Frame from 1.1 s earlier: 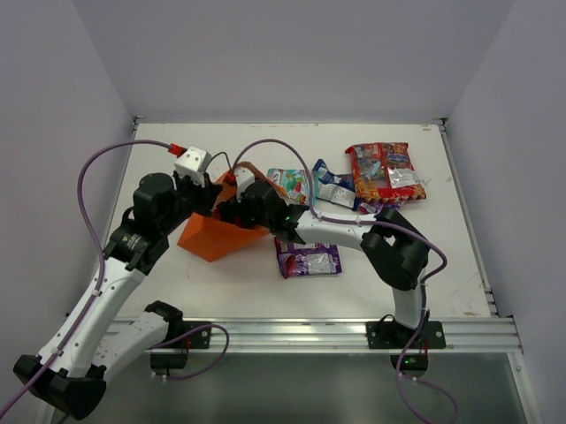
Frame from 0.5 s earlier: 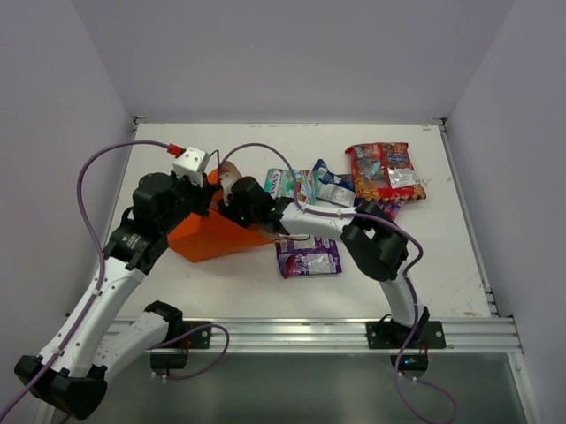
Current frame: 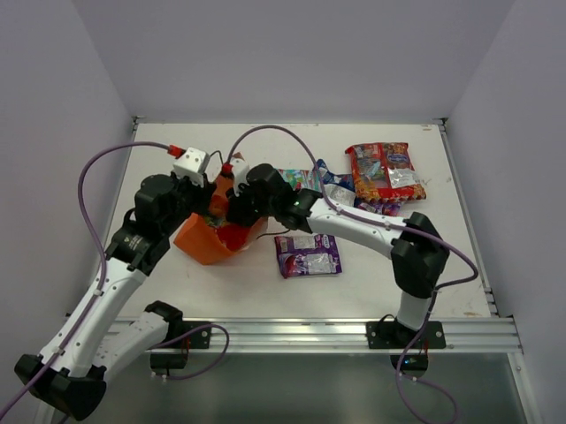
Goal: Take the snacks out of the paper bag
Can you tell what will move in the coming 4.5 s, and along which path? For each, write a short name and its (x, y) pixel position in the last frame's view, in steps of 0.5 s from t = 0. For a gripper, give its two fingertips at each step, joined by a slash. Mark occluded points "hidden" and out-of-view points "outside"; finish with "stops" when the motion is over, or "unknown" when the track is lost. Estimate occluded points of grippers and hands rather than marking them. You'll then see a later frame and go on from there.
orange paper bag: (218, 216) (213, 209) (212, 203) (214, 196) (212, 187) (215, 172) (212, 166) stops
small red snack packet: (226, 227) (240, 196) (319, 172) (355, 213) (356, 241) stops
robot's left gripper: (215, 185)/(215, 185) (208, 179)/(208, 179) (206, 177)/(206, 177) (193, 164)/(193, 164) (189, 154)/(189, 154) (176, 142)/(186, 141) (140, 125)/(177, 121) (96, 144)/(145, 144) (77, 169)/(128, 166) (94, 167)/(142, 165)
robot's right gripper: (227, 218)/(228, 217) (243, 194)/(244, 193) (351, 137)/(352, 137) (365, 232)/(370, 233) (365, 200)/(395, 210) (369, 198)/(400, 204) (398, 174)/(435, 176) (487, 194)/(536, 196) (502, 211)/(553, 214) (501, 212)/(552, 215)

